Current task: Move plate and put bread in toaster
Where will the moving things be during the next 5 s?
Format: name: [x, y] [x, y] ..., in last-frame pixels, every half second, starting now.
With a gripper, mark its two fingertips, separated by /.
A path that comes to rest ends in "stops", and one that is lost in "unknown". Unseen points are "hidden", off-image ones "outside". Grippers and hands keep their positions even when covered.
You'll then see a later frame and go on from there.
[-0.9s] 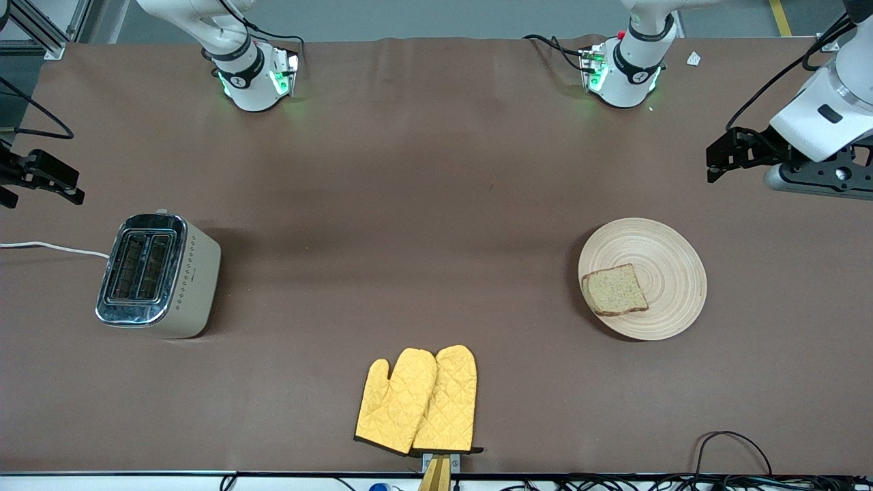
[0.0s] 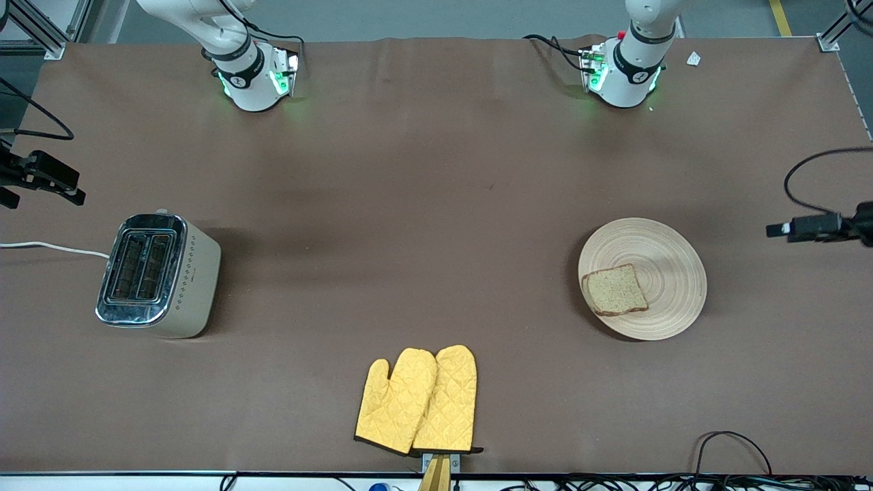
round wooden plate: [642, 278] [642, 278] [642, 278] [642, 278] [642, 278] [591, 279] [449, 294] [373, 269] [344, 261] stops
slice of bread: [615, 291] [615, 291] [615, 291] [615, 291] [615, 290] [559, 282] [417, 300] [345, 277] [317, 266] stops
robot's left gripper: [767, 231]/[786, 237] [703, 270]/[710, 274] [696, 273]/[702, 279] [691, 276]/[696, 282] [681, 282]/[682, 285] [640, 293]/[640, 294] [494, 303]/[495, 304] [389, 264]/[391, 264] [386, 274]/[397, 277] [497, 304]/[517, 310] [630, 298]/[659, 309]
robot's right gripper: [19, 203]/[80, 200] [22, 203]/[82, 200] [25, 204]/[84, 200] [28, 204]/[86, 200] [26, 204]/[84, 200] [26, 204]/[84, 200] [26, 204]/[84, 200] [28, 202]/[86, 198] [35, 200]/[92, 196] [141, 232]/[192, 229] [231, 256]/[270, 257]

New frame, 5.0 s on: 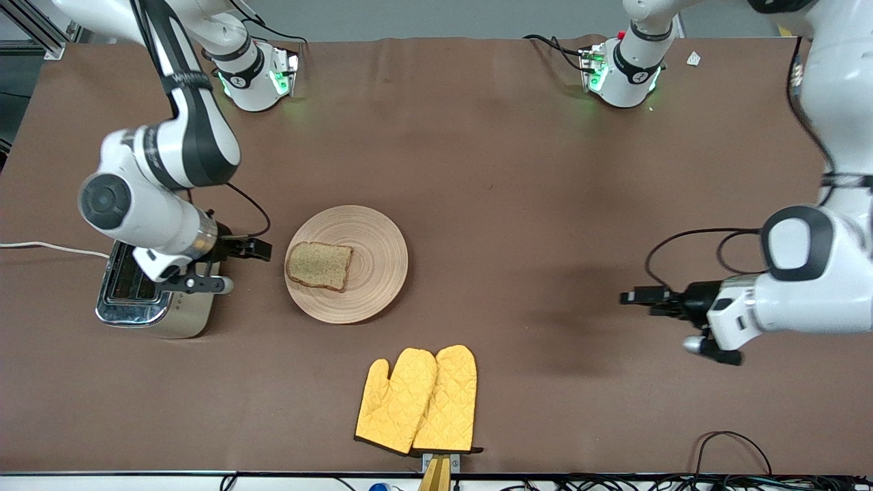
slice of bread: [321, 266] [321, 266] [321, 266] [323, 267] [325, 267] [299, 266] [222, 262] [153, 265] hidden hidden hidden
robot's left gripper: [618, 300]/[645, 310] [697, 240]/[748, 253] [734, 197]/[795, 202] [713, 170]/[777, 173] [711, 161]/[771, 161] [717, 160]/[774, 160] [714, 161]/[771, 162] [713, 162]/[770, 162] stops
robot's right gripper: [224, 256]/[264, 257] [269, 254]/[303, 257] [282, 254]/[304, 255] [287, 254]/[305, 255] [297, 255]/[301, 255] [288, 255]/[289, 255] [196, 245]/[198, 245] [99, 239]/[101, 240] [92, 238]/[94, 238] [113, 241]/[115, 241] [115, 259]/[118, 259]

